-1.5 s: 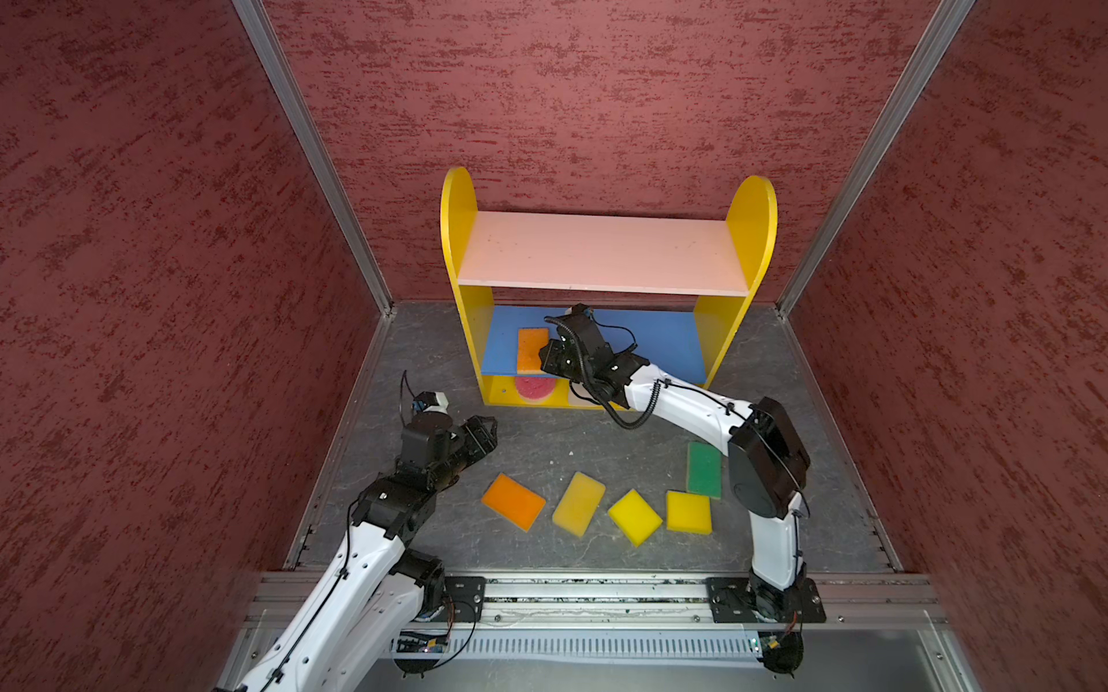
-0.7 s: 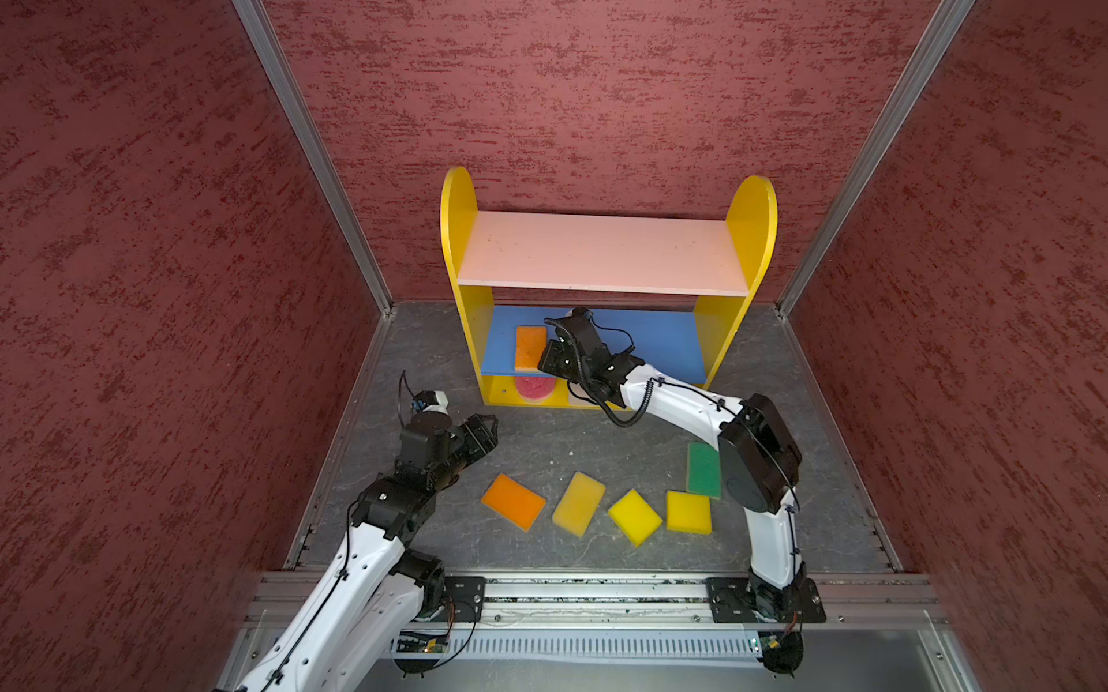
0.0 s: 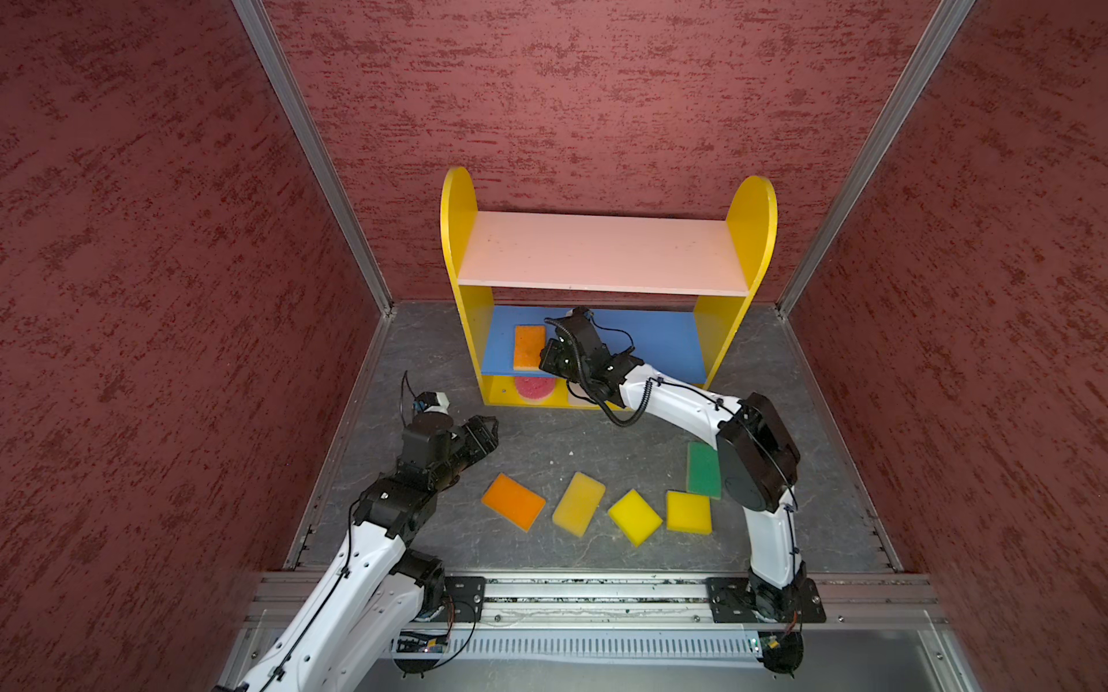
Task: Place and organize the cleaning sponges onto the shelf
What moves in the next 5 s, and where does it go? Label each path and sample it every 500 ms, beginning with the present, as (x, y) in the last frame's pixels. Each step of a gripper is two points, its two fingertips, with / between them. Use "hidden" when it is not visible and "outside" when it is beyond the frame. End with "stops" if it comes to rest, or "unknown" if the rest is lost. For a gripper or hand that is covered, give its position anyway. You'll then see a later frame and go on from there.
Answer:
orange sponge: (514, 502) (514, 502) (514, 502) (514, 502) (514, 501) (515, 490) (524, 465) (539, 439) (576, 380) (594, 349) (589, 348)
robot's left gripper: (471, 436)/(496, 421) (471, 436)/(496, 421) (466, 441)/(491, 425) (466, 500)/(494, 476) (478, 526)/(506, 504) (486, 511)/(510, 493) (485, 453)/(516, 435) (495, 436)/(528, 422) (505, 407)/(536, 394) stops
robot's right gripper: (543, 351)/(547, 353) (544, 350)/(551, 353) (554, 358)/(563, 361) (531, 465)/(544, 458) (524, 500)/(537, 490) (523, 494)/(524, 494) (537, 469)/(537, 469) (553, 444)/(553, 444) (595, 378)/(595, 378) (606, 360)/(606, 360) (604, 356)/(604, 356)

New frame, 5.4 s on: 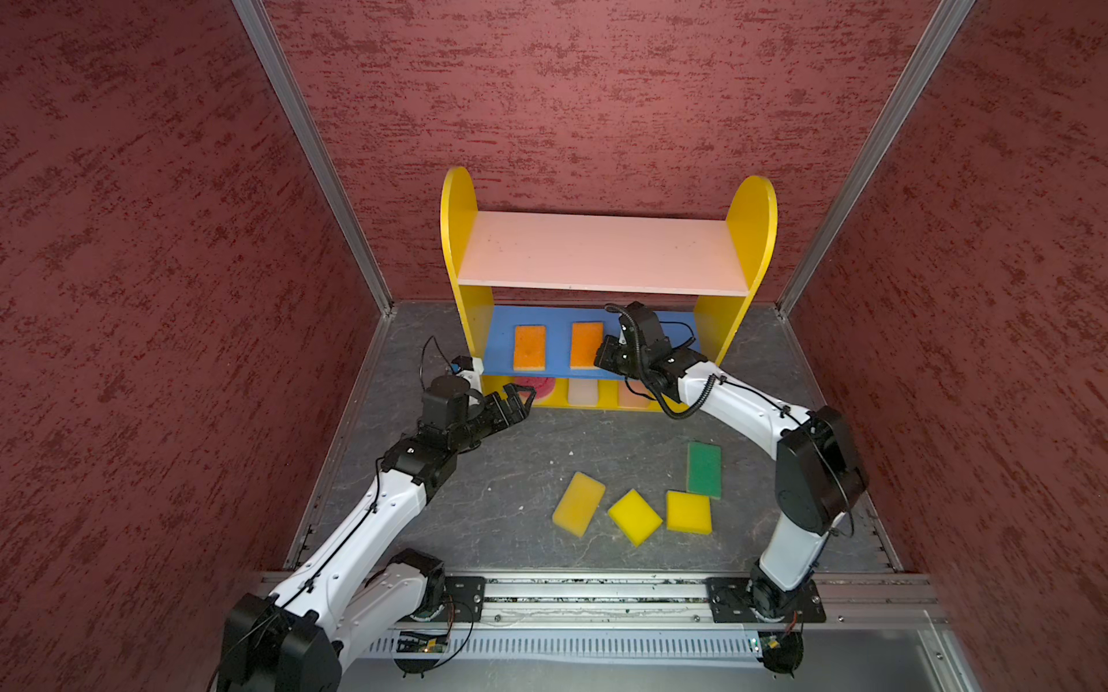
robot's left gripper: (502, 405)/(534, 391) (501, 407)/(532, 392) (501, 407)/(532, 392) (501, 407)/(532, 392) (501, 407)/(532, 392) (502, 408)/(533, 393) (500, 411)/(531, 396) (514, 468)/(548, 459) (528, 486)/(565, 482) (541, 486)/(572, 483) (539, 467)/(572, 464)
robot's right gripper: (599, 351)/(599, 351) (598, 353)/(598, 353) (599, 354)/(599, 354) (600, 357)/(600, 357) (600, 357)/(600, 357) (598, 354)/(604, 357) (606, 354)/(616, 359) (593, 448)/(604, 451) (576, 518)/(591, 519) (581, 504)/(598, 508) (570, 472)/(587, 475)

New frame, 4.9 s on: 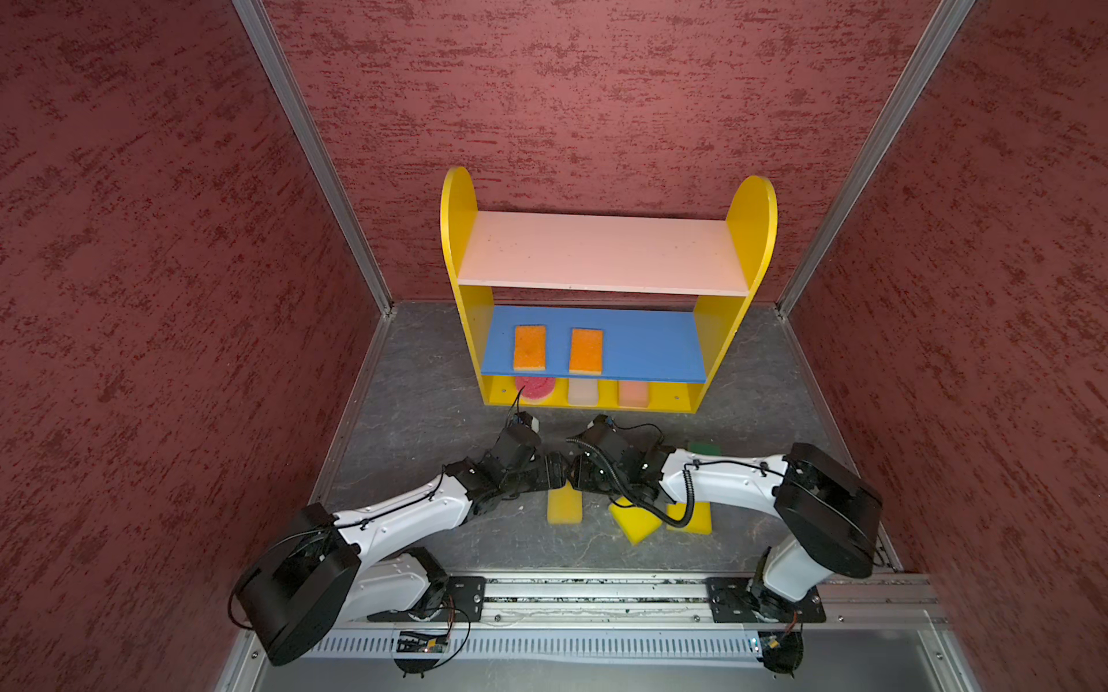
green sponge: (703, 469) (703, 469) (703, 469) (702, 468) (699, 467) (699, 462) (699, 447) (693, 424) (658, 372) (652, 357) (646, 345)
robot's left gripper: (538, 471)/(570, 467) (552, 441)/(585, 442) (573, 440)/(605, 441) (574, 438)/(606, 438) (577, 439)/(607, 438) (579, 438)/(609, 436) (581, 431)/(612, 430) (581, 425)/(612, 424) (528, 402)/(564, 395) (483, 405)/(522, 392) (482, 407)/(521, 394)
robot's right gripper: (566, 477)/(583, 479) (676, 463)/(691, 473) (717, 477)/(745, 504) (712, 471)/(734, 490) (703, 470)/(711, 476) (709, 472)/(710, 473) (709, 453)/(710, 454) (705, 434)/(705, 434) (669, 375)/(669, 375) (660, 352)/(660, 352) (655, 346)/(655, 346)

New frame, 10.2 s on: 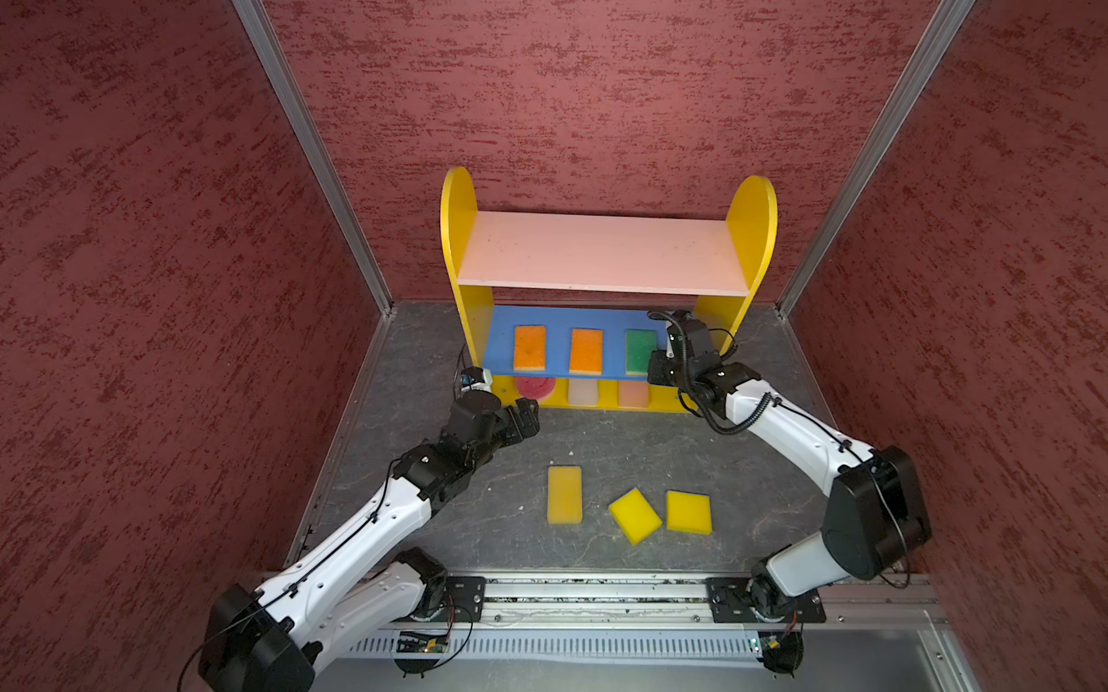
robot's left gripper: (497, 416)/(536, 404) (499, 414)/(538, 403) (500, 414)/(540, 403) (500, 414)/(540, 403) (500, 414)/(539, 403) (500, 410)/(540, 398) (495, 406)/(535, 395) (487, 404)/(527, 391) (487, 404)/(527, 391) (482, 420)/(522, 407) (506, 479)/(542, 472)
robot's right gripper: (651, 362)/(659, 363) (659, 360)/(661, 361) (654, 373)/(654, 373) (652, 378)/(652, 378) (652, 379)/(652, 379) (627, 385)/(627, 385) (600, 380)/(600, 380) (596, 375)/(596, 375) (595, 374)/(595, 374) (595, 418)/(601, 418) (567, 502)/(585, 498)

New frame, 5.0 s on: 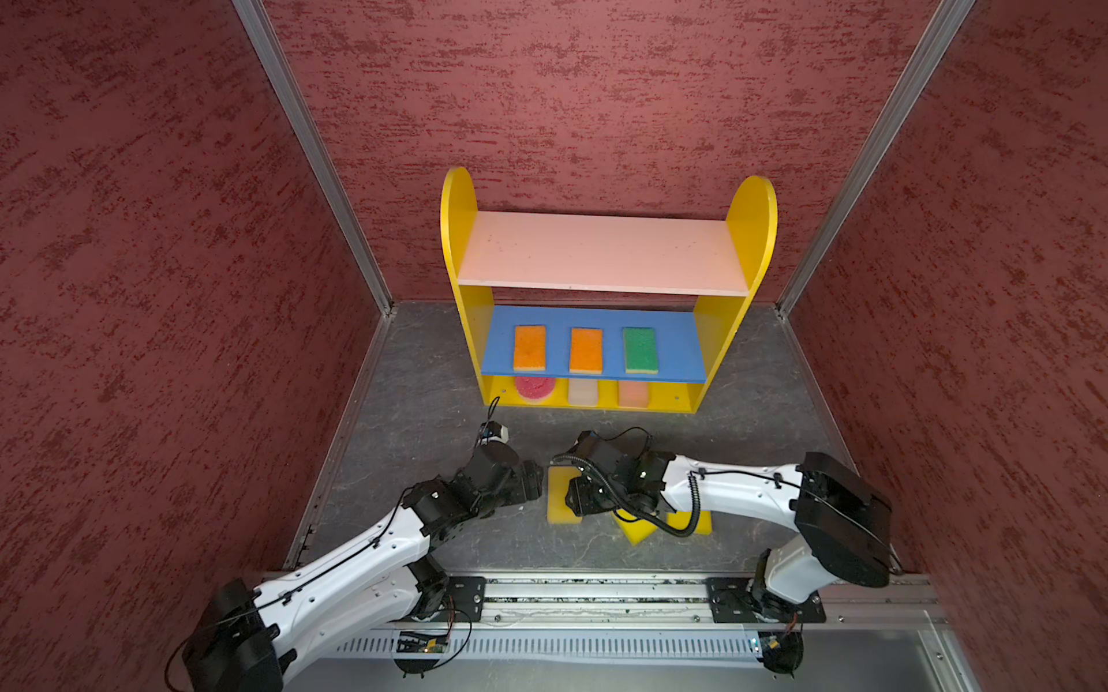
long tan-yellow sponge: (564, 495) (559, 495) (551, 485) (549, 477) (549, 474) (544, 470) (544, 456) (542, 426) (536, 380) (530, 333) (525, 291)
robot's left gripper: (506, 479)/(542, 472) (511, 486)/(547, 480) (494, 445)/(531, 436) (494, 459)/(532, 450) (513, 480)/(541, 472) (524, 477)/(543, 471) (531, 475)/(539, 472) (531, 426)/(536, 425) (525, 389)/(525, 389) (519, 346)/(519, 346) (515, 291)/(515, 291)
robot's right gripper: (567, 502)/(585, 498) (570, 506)/(574, 505) (560, 489)/(560, 489) (569, 482)/(569, 482) (563, 483)/(575, 483) (554, 476)/(568, 478) (555, 475)/(555, 475) (550, 436)/(550, 436) (547, 387)/(547, 387) (544, 346)/(544, 346) (527, 307)/(527, 307)

